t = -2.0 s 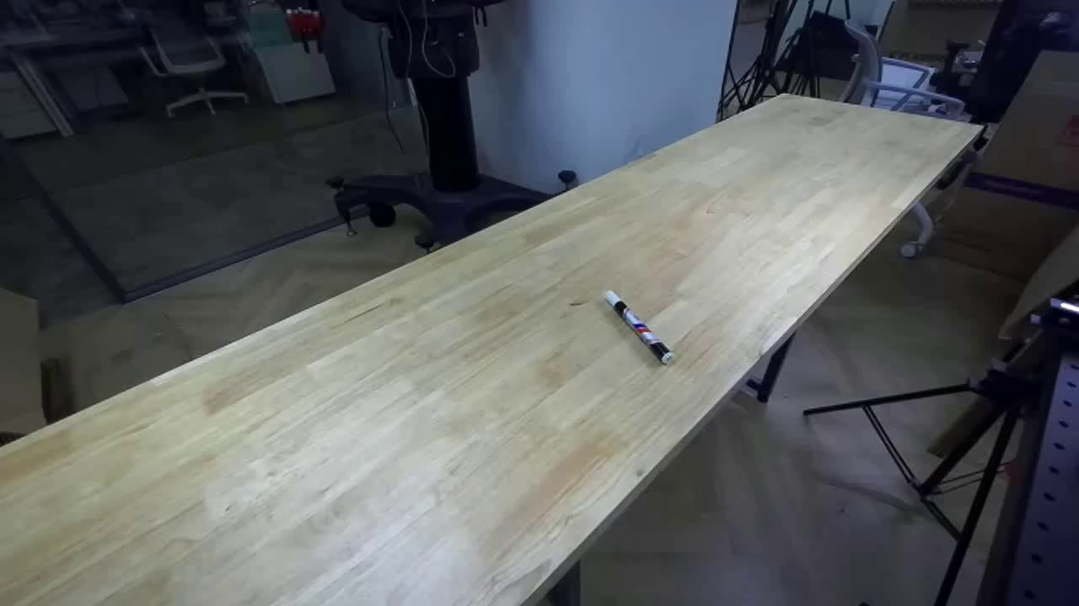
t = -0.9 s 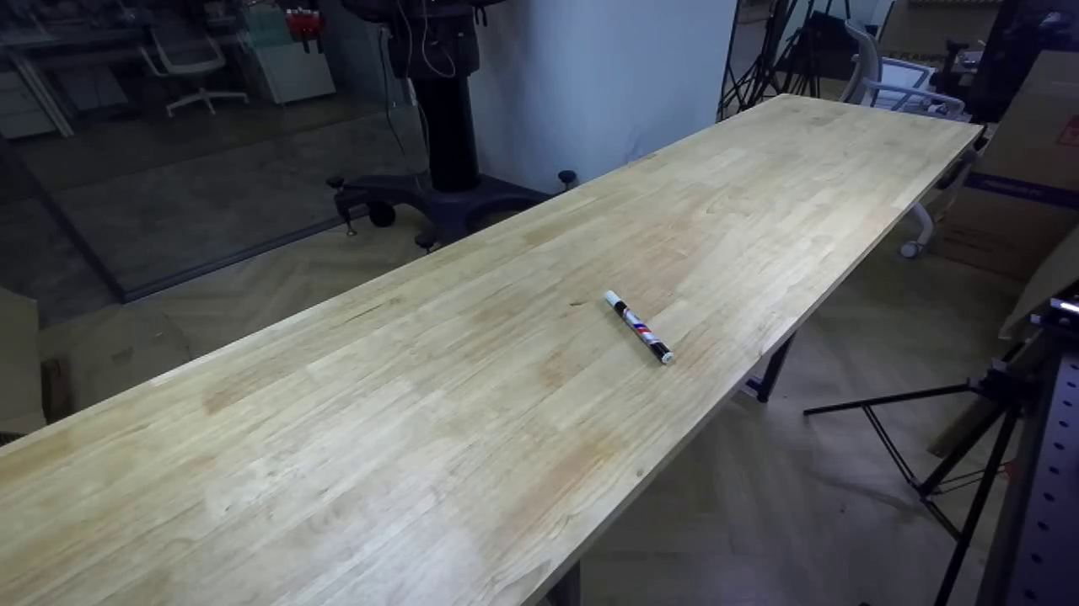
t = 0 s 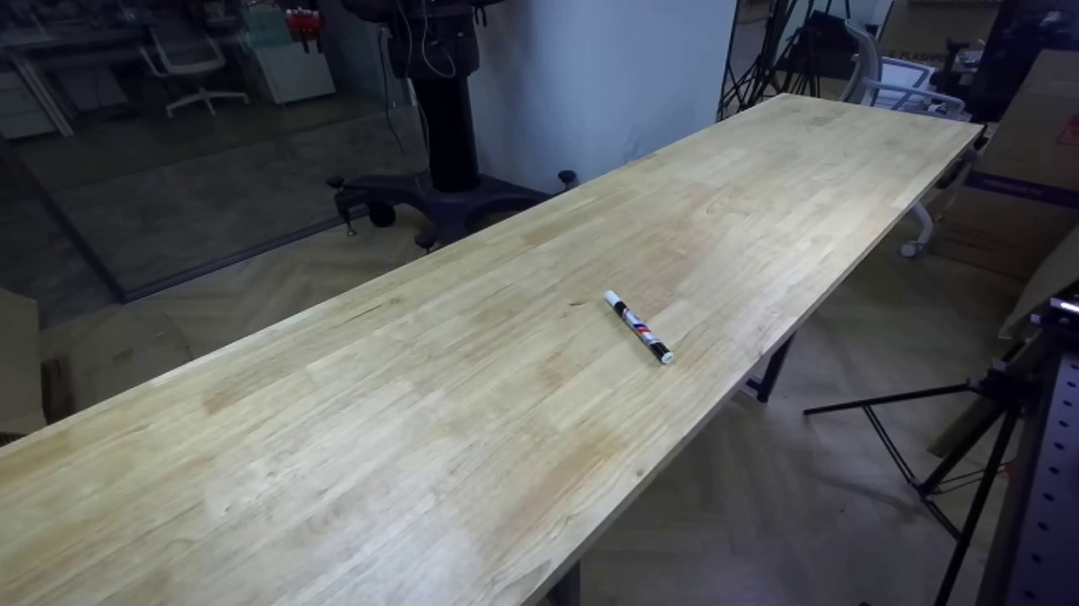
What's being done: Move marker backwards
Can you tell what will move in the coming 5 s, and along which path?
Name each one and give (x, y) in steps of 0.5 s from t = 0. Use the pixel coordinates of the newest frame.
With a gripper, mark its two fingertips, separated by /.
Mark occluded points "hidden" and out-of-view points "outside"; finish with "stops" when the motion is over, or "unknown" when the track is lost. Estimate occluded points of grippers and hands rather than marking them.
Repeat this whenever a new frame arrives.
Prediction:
gripper: outside outside (820, 37)/(765, 52) (721, 107)/(683, 127) (620, 170)/(572, 189) (611, 182)/(563, 204) (584, 243)/(532, 273) (583, 262)/(530, 293) (619, 279)/(558, 303) (651, 318)/(581, 326) (684, 322)/(612, 322)

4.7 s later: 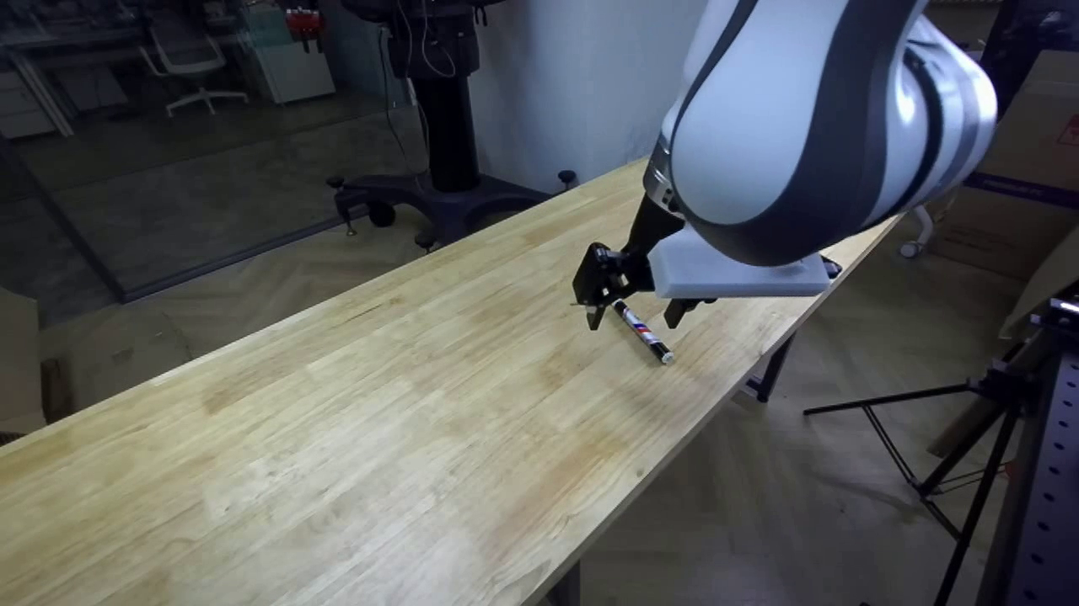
black and white marker: (639, 327) (639, 327) (639, 327) (639, 327) (639, 327) (639, 327) (639, 327) (639, 327) (644, 313) (651, 296) (658, 279)
gripper: (666, 321)/(594, 323) (687, 323)/(615, 323) (732, 338)/(666, 351) (762, 302)/(703, 320) (747, 288)/(690, 306) (707, 261)/(655, 277) (654, 284)/(605, 302) (618, 300)/(584, 312) (597, 302)/(587, 306) (597, 300)/(589, 303) (625, 256)/(617, 259)

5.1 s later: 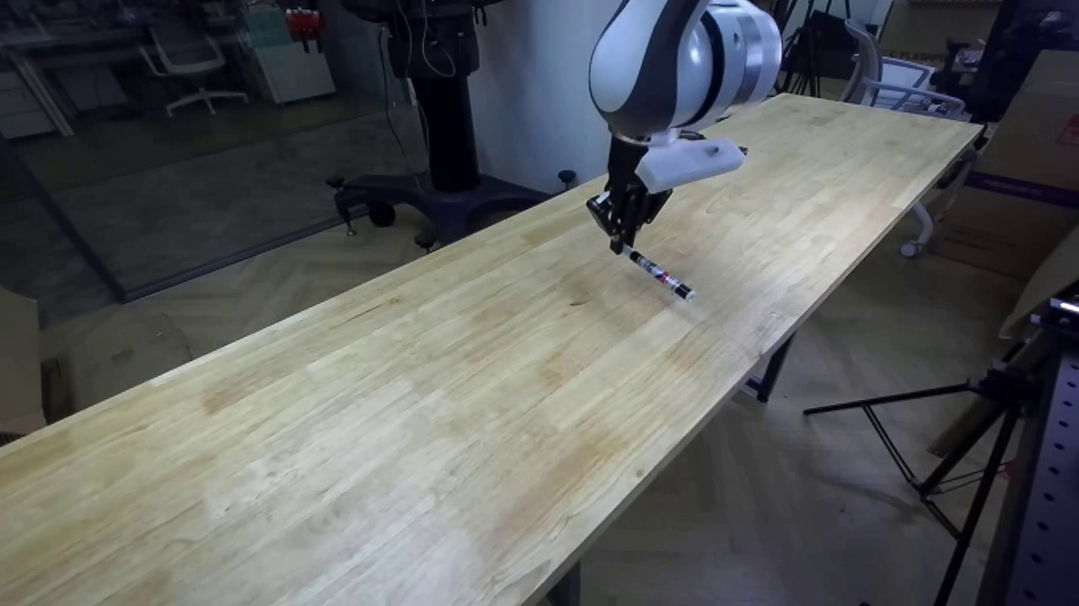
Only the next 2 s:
black and white marker: (658, 273) (632, 248) (609, 230) (597, 251) (588, 266)
gripper: (625, 248)/(618, 251) (603, 207)/(595, 210) (576, 211)/(569, 214) (563, 238)/(556, 241) (565, 235)/(547, 242)

